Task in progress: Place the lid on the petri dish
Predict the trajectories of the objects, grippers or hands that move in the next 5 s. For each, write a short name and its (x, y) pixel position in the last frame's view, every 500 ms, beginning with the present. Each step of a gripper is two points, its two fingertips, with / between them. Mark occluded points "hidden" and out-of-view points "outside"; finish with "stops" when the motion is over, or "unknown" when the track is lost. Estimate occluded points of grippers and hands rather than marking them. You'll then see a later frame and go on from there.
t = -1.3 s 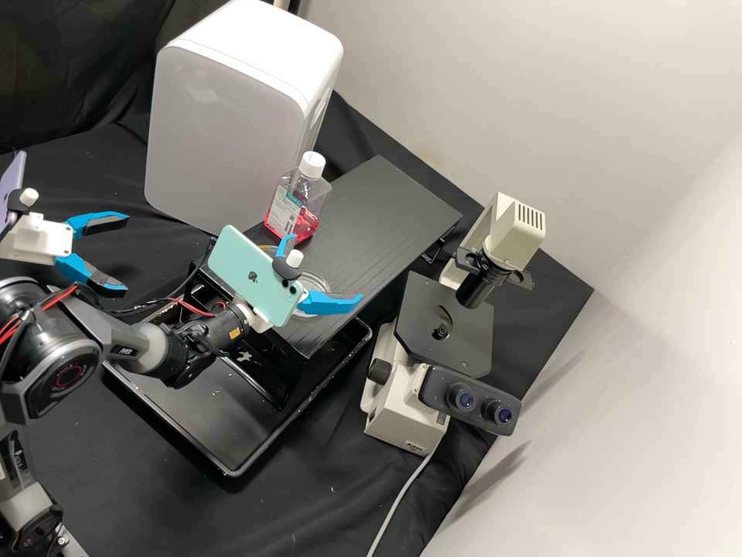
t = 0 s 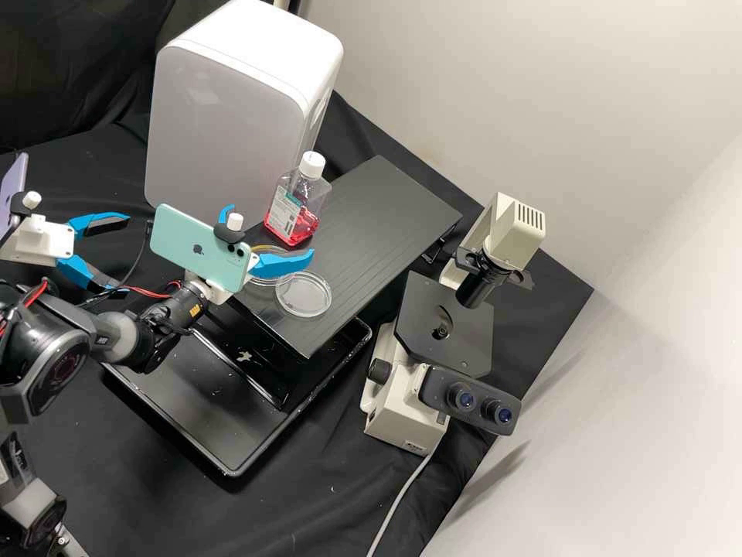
clear petri dish lid: (268, 266) (268, 266) (268, 266) (268, 266) (268, 266) (270, 266) (275, 269) (281, 272) (291, 281) (300, 290) (301, 291)
robot's right gripper: (306, 253)/(230, 211) (299, 272)/(225, 229) (305, 283)/(234, 239) (301, 277)/(246, 243) (303, 279)/(249, 243) (306, 281)/(251, 244) (320, 301)/(268, 256) (332, 327)/(273, 259) (323, 328)/(263, 262) (324, 327)/(262, 261) (329, 334)/(275, 273)

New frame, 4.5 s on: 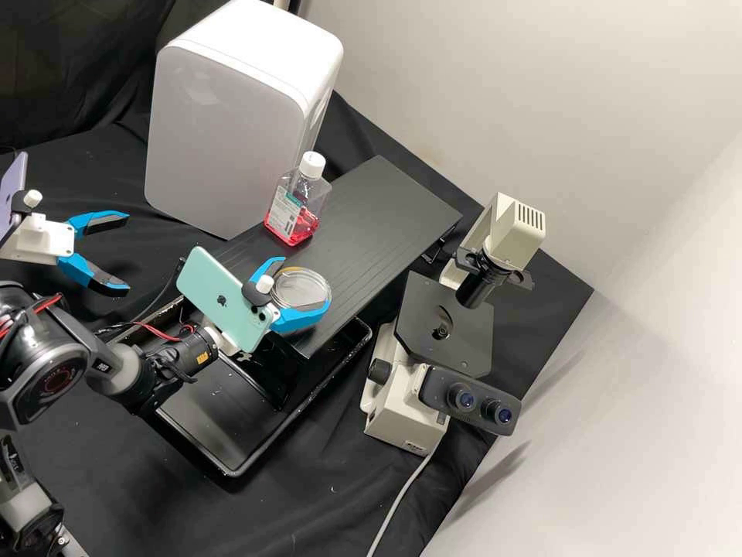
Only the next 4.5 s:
robot's right gripper: (325, 308)/(276, 260) (329, 329)/(271, 261) (322, 327)/(261, 262) (326, 330)/(265, 263) (330, 330)/(284, 278) (330, 332)/(285, 280) (331, 331)/(285, 279) (325, 325)/(279, 274) (327, 330)/(267, 266) (325, 331)/(264, 267)

